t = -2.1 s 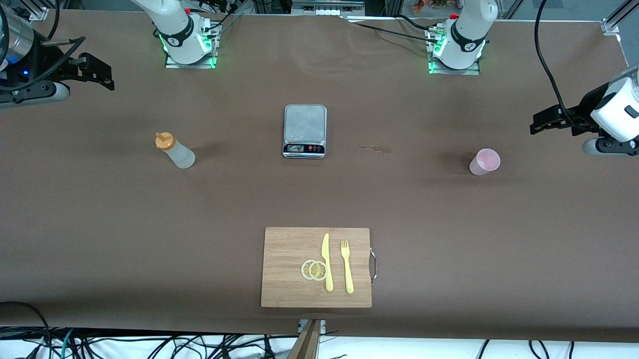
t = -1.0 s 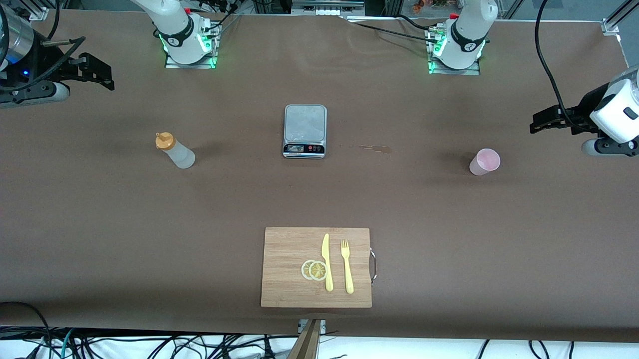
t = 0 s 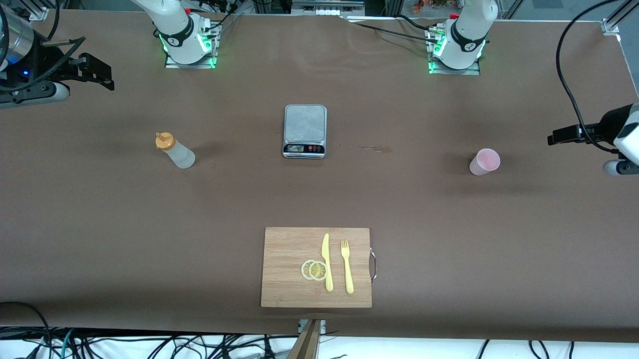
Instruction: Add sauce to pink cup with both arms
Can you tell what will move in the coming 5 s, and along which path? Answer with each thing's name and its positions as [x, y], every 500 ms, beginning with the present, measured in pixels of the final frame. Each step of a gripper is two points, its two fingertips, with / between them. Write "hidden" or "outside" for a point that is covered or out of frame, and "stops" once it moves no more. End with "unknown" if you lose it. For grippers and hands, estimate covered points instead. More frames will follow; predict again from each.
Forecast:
pink cup: [484, 162] [484, 162] [484, 162] [484, 162] [484, 162] [484, 162] [483, 165] [481, 169] [431, 160] [356, 138] [326, 131]
robot's left gripper: [549, 141]/[584, 139] [529, 166]/[559, 166] [503, 171]/[529, 170] [493, 169]/[519, 169] [492, 163]/[518, 163] [488, 161]/[509, 161] [494, 161]/[499, 161] [498, 165]/[499, 165] [437, 163]/[438, 163] [363, 134]/[364, 134] [323, 121]/[324, 121]
robot's right gripper: [69, 92]/[110, 87] [70, 92]/[111, 87] [72, 92]/[112, 86] [72, 92]/[112, 86] [72, 92]/[112, 86] [73, 92]/[113, 87] [73, 93]/[113, 87] [73, 93]/[113, 87] [74, 93]/[114, 87] [76, 98]/[115, 89] [76, 124]/[106, 101]

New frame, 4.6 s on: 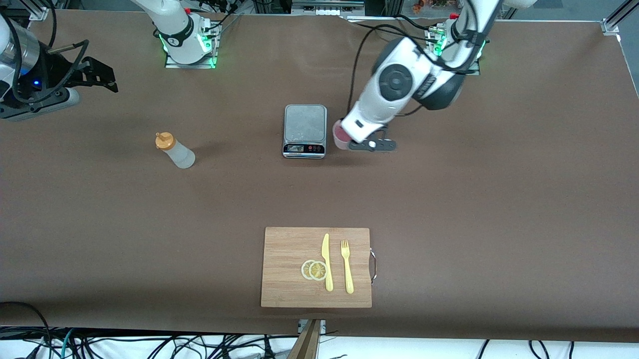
pink cup: [344, 135] [322, 130] [309, 127] stops
sauce bottle with orange cap: [176, 151] [176, 151] [176, 151] [176, 151] [176, 151] [176, 151] [177, 150] [179, 148] [182, 145] [191, 137] [200, 129]
robot's left gripper: [355, 131]/[356, 131] [322, 121]/[323, 121] [318, 125]/[320, 125] [304, 123]/[323, 122] [324, 117]/[355, 116] [416, 146]/[449, 148] [502, 153]/[537, 152] [535, 143]/[572, 145] [522, 131]/[558, 136] stops
robot's right gripper: [75, 101]/[113, 89] [77, 127]/[105, 103] [90, 143]/[102, 113] [110, 157]/[111, 126] [147, 159]/[143, 132] [170, 160]/[165, 136] [181, 158]/[177, 134] [192, 153]/[189, 134] [193, 149]/[192, 141] [190, 151]/[188, 144] [203, 137]/[202, 130]

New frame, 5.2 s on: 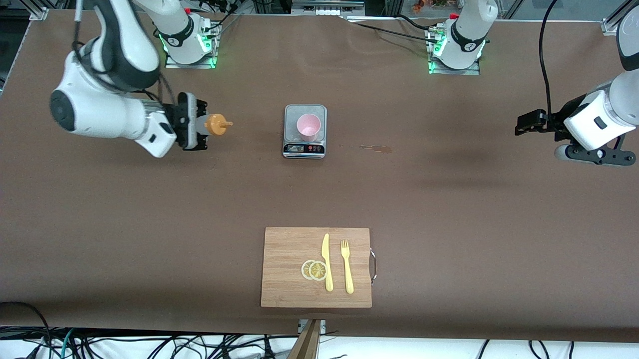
sauce bottle with orange cap: [204, 125] [224, 117] [245, 108] [257, 105] [261, 105] [265, 105] [262, 105] [244, 107] [210, 116] [177, 132] [148, 148]
robot's right gripper: [214, 132]/[214, 124] [234, 123]/[236, 116] [255, 115]/[257, 108] [265, 116]/[268, 110] [265, 113]/[267, 108] [266, 114]/[268, 108] [264, 115]/[266, 109] [254, 117]/[257, 111] [212, 127]/[213, 120] [174, 139]/[173, 132] [164, 152]/[162, 146]

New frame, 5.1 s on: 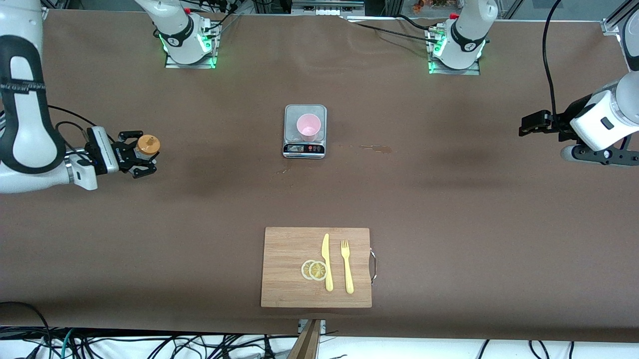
robot's right gripper: [163, 152]/[161, 147] [160, 151]/[158, 146] [166, 147]/[163, 141] [159, 155]/[150, 133] [135, 157]/[125, 134] [106, 162]/[94, 137] [91, 140]/[84, 106] [83, 112]/[97, 77] [81, 85]/[115, 66] [71, 83]/[112, 71] [67, 84]/[107, 73]

